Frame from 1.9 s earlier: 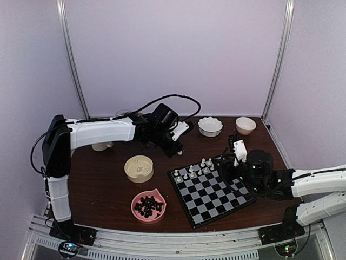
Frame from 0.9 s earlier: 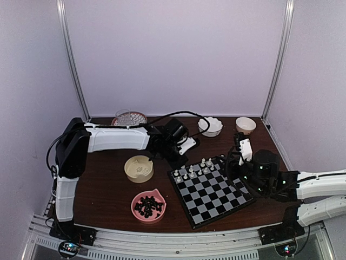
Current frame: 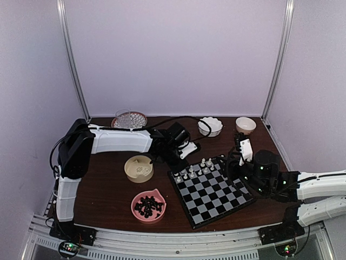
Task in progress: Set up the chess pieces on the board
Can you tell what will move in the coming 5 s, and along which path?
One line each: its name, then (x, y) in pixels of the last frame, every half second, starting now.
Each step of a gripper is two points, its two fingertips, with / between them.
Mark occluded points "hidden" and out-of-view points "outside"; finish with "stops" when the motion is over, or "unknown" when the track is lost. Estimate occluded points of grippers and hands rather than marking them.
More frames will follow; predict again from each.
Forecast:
left gripper: (181, 171)/(185, 169) (181, 171)/(185, 169) (175, 167)/(181, 164) (165, 164)/(170, 160) (134, 164)/(139, 161) (136, 167)/(140, 165) stops

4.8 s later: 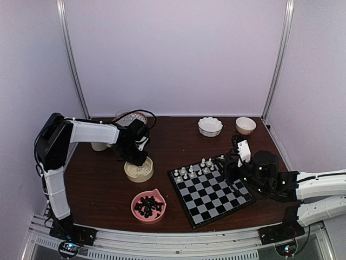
left gripper: (138, 167)/(143, 165) (137, 168)/(142, 166) (136, 169)/(140, 168) (138, 169)/(142, 167) (148, 169)/(151, 167) (174, 181)/(177, 179) (190, 192)/(193, 190) (189, 193)/(192, 191) (188, 194)/(191, 192) stops
right gripper: (214, 159)/(222, 158) (214, 159)/(221, 158) (213, 160)/(221, 159) (210, 161)/(218, 160) (206, 164)/(213, 161) (212, 165)/(219, 162) (223, 169)/(229, 165) stops

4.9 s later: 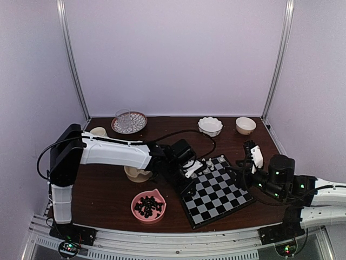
left gripper: (187, 195)/(191, 192) (185, 195)/(190, 192) (165, 184)/(171, 177) (136, 166)/(144, 157) (130, 164)/(137, 152) (130, 165)/(137, 151) (130, 165)/(137, 151) (130, 165)/(137, 151) (131, 165)/(138, 151) (133, 167)/(140, 153) (134, 168)/(142, 154)
right gripper: (224, 169)/(230, 166) (224, 169)/(230, 166) (216, 176)/(221, 172) (194, 190)/(198, 184) (185, 197)/(189, 191) (185, 195)/(188, 190) (185, 194)/(188, 191) (188, 192)/(191, 188) (196, 186)/(199, 182) (212, 173)/(214, 169) (217, 166)/(219, 162)

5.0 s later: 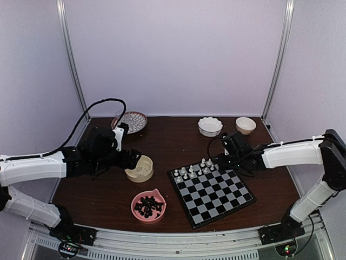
left gripper: (134, 168)/(142, 154) (134, 168)/(142, 154) (135, 168)/(142, 154) (135, 168)/(142, 155) (135, 169)/(143, 156) (137, 173)/(144, 163) (137, 174)/(143, 167) (132, 171)/(137, 165) (128, 168)/(132, 164) (127, 168)/(131, 165) (125, 169)/(129, 166)

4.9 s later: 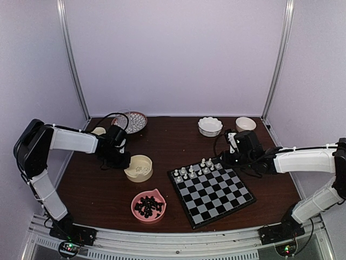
cream bowl with pointed ears: (138, 168) (136, 169) (135, 169) (134, 169) (134, 169) (134, 169) (134, 169) (136, 170) (136, 170) (137, 164) (132, 159)
left gripper: (126, 168)/(130, 165) (123, 170)/(127, 167) (121, 170)/(125, 166) (125, 166)/(131, 160) (138, 171)/(145, 165) (140, 173)/(147, 167) (141, 173)/(147, 168) (143, 173)/(148, 168) (144, 170)/(150, 165) (145, 170)/(150, 165) (141, 164)/(147, 160)

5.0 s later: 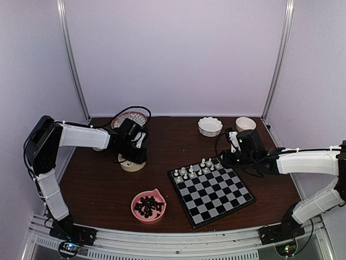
left gripper: (141, 164)/(146, 159) (139, 162)/(145, 157) (126, 159)/(131, 155) (124, 152)/(129, 147) (132, 147)/(137, 142) (132, 147)/(137, 143) (129, 160)/(132, 158) (124, 168)/(128, 165) (125, 156)/(130, 153) (130, 145)/(135, 143) (133, 145)/(138, 143)

